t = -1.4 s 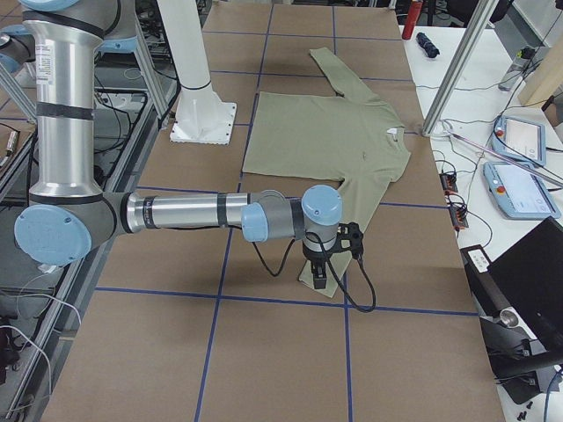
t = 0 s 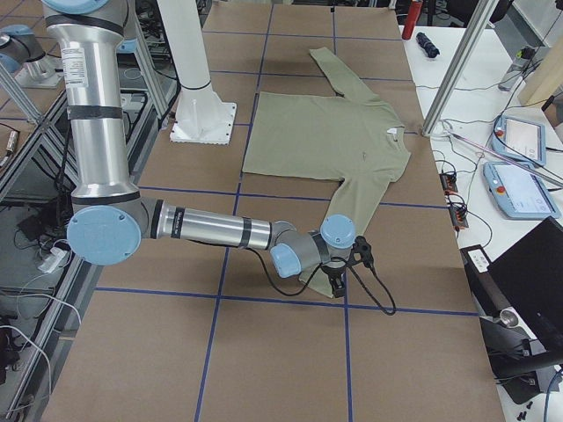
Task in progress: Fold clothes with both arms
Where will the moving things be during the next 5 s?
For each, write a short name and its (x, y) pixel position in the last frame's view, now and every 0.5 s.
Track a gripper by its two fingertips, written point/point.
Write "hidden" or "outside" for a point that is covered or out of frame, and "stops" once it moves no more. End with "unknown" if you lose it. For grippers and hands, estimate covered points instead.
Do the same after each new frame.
robot's right gripper: (326, 265)/(335, 291) (324, 268)/(331, 294) (318, 274)/(324, 299) (318, 273)/(324, 298) (318, 273)/(324, 298) (316, 276)/(321, 299) (317, 282)/(319, 291) (321, 277)/(321, 278) (331, 251)/(331, 252) (357, 190)/(357, 191) (361, 125)/(362, 126)

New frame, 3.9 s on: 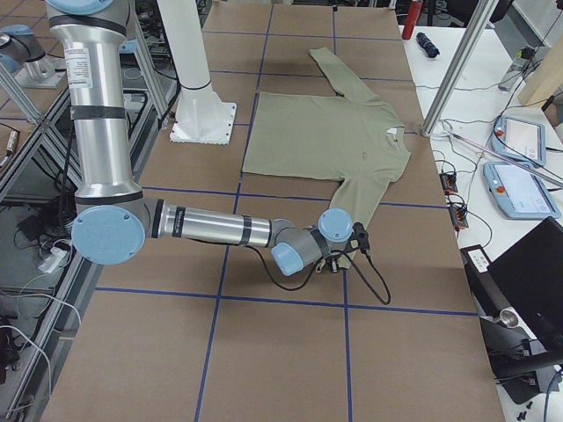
olive green long-sleeve shirt: (333, 146) (331, 142) (330, 138) (329, 135) stops
robot's left gripper: (339, 5)/(335, 11) (339, 4)/(336, 11) (339, 5)/(336, 11) (339, 5)/(335, 12) (338, 5)/(335, 12) (338, 5)/(335, 12) (338, 6)/(335, 13) (338, 6)/(335, 13) (338, 6)/(335, 13) (339, 14)/(338, 20) (331, 29)/(331, 36)
robot's right gripper: (328, 257)/(329, 258) (354, 202)/(354, 203) (361, 135)/(361, 136) (354, 83)/(354, 84) (337, 80)/(337, 81) (327, 84)/(327, 85) (324, 84)/(324, 84) (323, 71)/(326, 77) (322, 59)/(325, 75) (329, 72)/(330, 88) (334, 104)/(335, 120)

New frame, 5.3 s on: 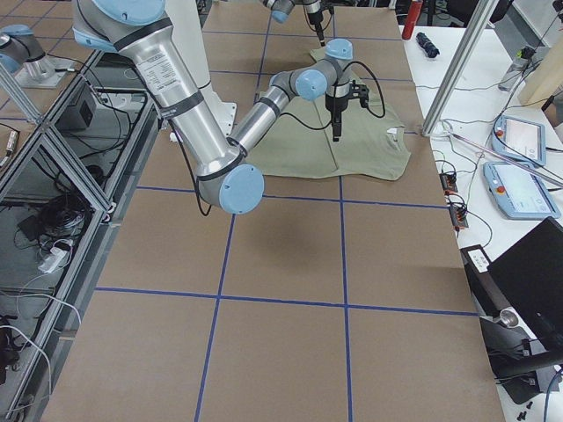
robot's left gripper: (321, 40)/(323, 46) (317, 44)/(320, 52) (316, 45)/(319, 52) (317, 45)/(319, 53) (317, 47)/(319, 53) (318, 49)/(319, 52) (319, 51)/(319, 51) (319, 50)/(319, 50) (329, 52)/(329, 52) (343, 54)/(343, 55) (358, 61)/(359, 62)
robot's right gripper: (334, 126)/(336, 142) (331, 149)/(336, 167) (330, 153)/(335, 171) (330, 153)/(335, 171) (330, 151)/(335, 169) (330, 151)/(335, 169) (330, 152)/(335, 170) (328, 157)/(332, 176) (320, 175)/(324, 195) (310, 193)/(315, 214) (307, 200)/(311, 222)

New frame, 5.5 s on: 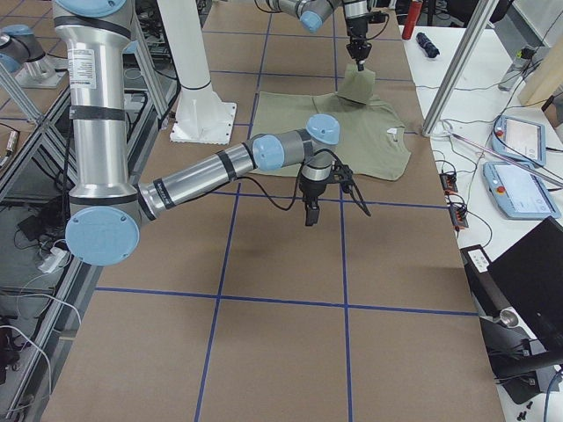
robot's left gripper: (360, 73)/(360, 73) (336, 102)/(336, 102) (331, 118)/(331, 118) (315, 139)/(322, 141) (316, 131)/(324, 136) (316, 110)/(321, 116) (308, 82)/(310, 89) (304, 71)/(304, 77) stops
robot's right gripper: (305, 202)/(309, 225) (305, 203)/(308, 226) (306, 201)/(309, 223) (308, 196)/(312, 218) (310, 188)/(314, 210) (311, 174)/(311, 196) (294, 159)/(292, 179) (264, 151)/(259, 168) (252, 155)/(248, 171) (253, 159)/(249, 174) (253, 161)/(248, 176)

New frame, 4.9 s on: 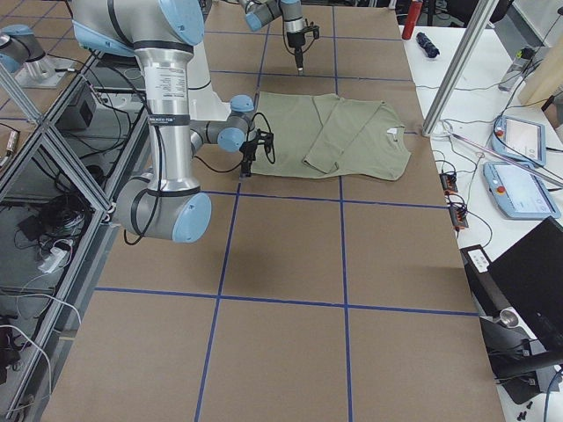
robot's left gripper: (301, 69)/(302, 76) (302, 69)/(302, 76) (301, 70)/(301, 76) (301, 70)/(301, 76) (301, 70)/(301, 77) (299, 71)/(300, 78) (277, 82)/(279, 90) (264, 90)/(265, 98) stops
robot's right gripper: (253, 161)/(249, 176) (251, 164)/(248, 176) (249, 165)/(246, 175) (248, 165)/(245, 175) (246, 167)/(246, 168) (247, 162)/(247, 163) (251, 157)/(250, 158) stops

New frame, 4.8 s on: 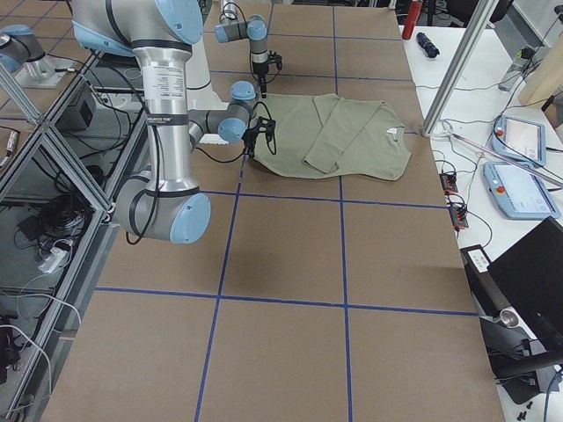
olive green long-sleeve shirt: (328, 137) (328, 137) (326, 136) (320, 132) (314, 129) (312, 128) (311, 128) (318, 128) (325, 129) (328, 129) (330, 128)
robot's left gripper: (263, 91)/(264, 98) (262, 94)/(263, 97) (261, 95)/(261, 95) (259, 85)/(259, 85) (243, 73)/(243, 73) (231, 66)/(231, 67) (257, 61)/(257, 62) (288, 56)/(288, 56) (308, 56)/(309, 56) (324, 65)/(324, 66) (340, 73)/(340, 74)
robot's right gripper: (252, 156)/(252, 157) (252, 156)/(252, 157) (252, 154)/(252, 155) (249, 148)/(249, 149) (236, 141)/(235, 142) (229, 132)/(229, 134) (258, 128)/(257, 129) (291, 122)/(291, 123) (326, 124)/(325, 125) (346, 132)/(346, 133) (355, 143)/(354, 144)

